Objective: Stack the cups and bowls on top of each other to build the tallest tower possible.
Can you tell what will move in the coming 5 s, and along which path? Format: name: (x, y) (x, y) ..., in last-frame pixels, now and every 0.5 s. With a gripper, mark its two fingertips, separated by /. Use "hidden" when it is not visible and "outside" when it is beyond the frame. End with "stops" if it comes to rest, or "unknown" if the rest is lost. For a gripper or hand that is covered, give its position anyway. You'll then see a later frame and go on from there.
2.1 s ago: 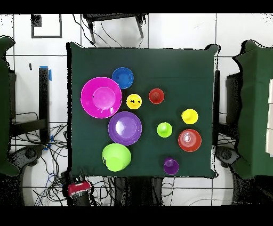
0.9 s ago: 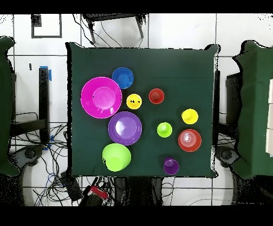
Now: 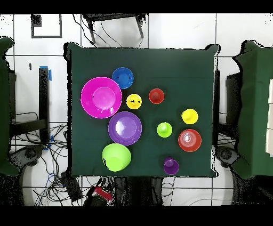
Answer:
green bowl: (116, 157) (116, 157) (116, 157) (116, 157) (116, 157) (116, 157) (116, 157) (116, 157) (117, 157) (119, 154) (120, 152)
gripper: (106, 179)/(112, 183) (108, 179)/(115, 183) (108, 177)/(115, 181) (111, 176)/(118, 180) (117, 176)/(123, 180) (115, 174)/(121, 178) (114, 174)/(120, 178) (113, 173)/(119, 177) (114, 172)/(121, 176) (117, 169)/(123, 174) (118, 167)/(124, 172)

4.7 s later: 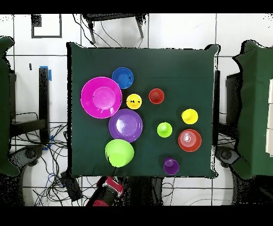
green bowl: (119, 153) (120, 152) (120, 151) (120, 150) (120, 149) (119, 146) (119, 143) (121, 140) (122, 138) stops
shallow purple bowl: (126, 126) (126, 125) (126, 124) (127, 123) (127, 122) (127, 121) (128, 121) (128, 120) stops
yellow cup: (134, 101) (134, 101) (134, 101) (134, 100) (135, 99) (136, 99) (136, 98) (137, 97) stops
gripper: (118, 168)/(124, 173) (118, 167)/(124, 171) (118, 167)/(124, 171) (118, 165)/(124, 169) (118, 164)/(124, 168) (117, 162)/(123, 166) (118, 158)/(124, 162) (120, 153)/(127, 157) (121, 151)/(128, 155) (120, 150)/(126, 155) (112, 148)/(119, 152)

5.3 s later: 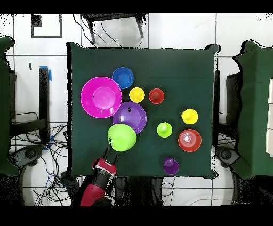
green bowl: (122, 137) (122, 137) (122, 137) (122, 137) (122, 137) (122, 137) (122, 137) (123, 134) (124, 131) (125, 129) (125, 129)
gripper: (110, 148)/(117, 152) (111, 153)/(118, 157) (112, 156)/(119, 159) (113, 156)/(120, 160) (115, 155)/(122, 159) (115, 153)/(122, 157) (114, 149)/(121, 153) (113, 146)/(120, 149) (116, 141)/(123, 145) stops

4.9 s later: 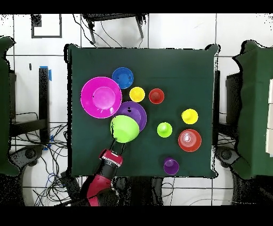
gripper: (116, 139)/(123, 143) (112, 138)/(120, 142) (115, 136)/(122, 139) (113, 136)/(120, 140) (106, 138)/(113, 141) (110, 139)/(117, 143) (112, 141)/(119, 144) (115, 141)/(121, 144) (114, 138)/(121, 141) stops

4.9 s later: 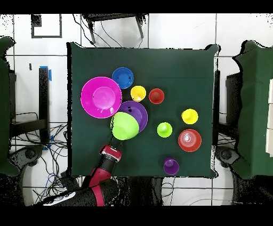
green bowl: (125, 126) (124, 124) (124, 119) (128, 118) (128, 118) (128, 118) (128, 118) (128, 118) (129, 116) stops
yellow cup: (138, 93) (138, 93) (138, 93) (138, 93) (138, 93) (138, 93) (138, 93) (138, 93) (139, 92) (142, 85) (143, 83)
gripper: (115, 136)/(122, 139) (114, 135)/(121, 138) (115, 130)/(122, 133) (119, 123)/(126, 127) (119, 123)/(126, 127) (121, 124)/(127, 128) (123, 124)/(130, 129) (121, 122)/(128, 127) (118, 120)/(125, 124) (117, 121)/(124, 125) (117, 124)/(124, 128)

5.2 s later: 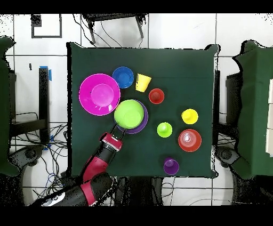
gripper: (118, 124)/(125, 129) (116, 124)/(123, 129) (116, 122)/(122, 127) (112, 121)/(119, 126) (111, 120)/(118, 124) (115, 118)/(122, 123) (116, 115)/(123, 120) (113, 111)/(120, 115) (109, 105)/(117, 109) (108, 101)/(116, 105) (112, 102)/(119, 105)

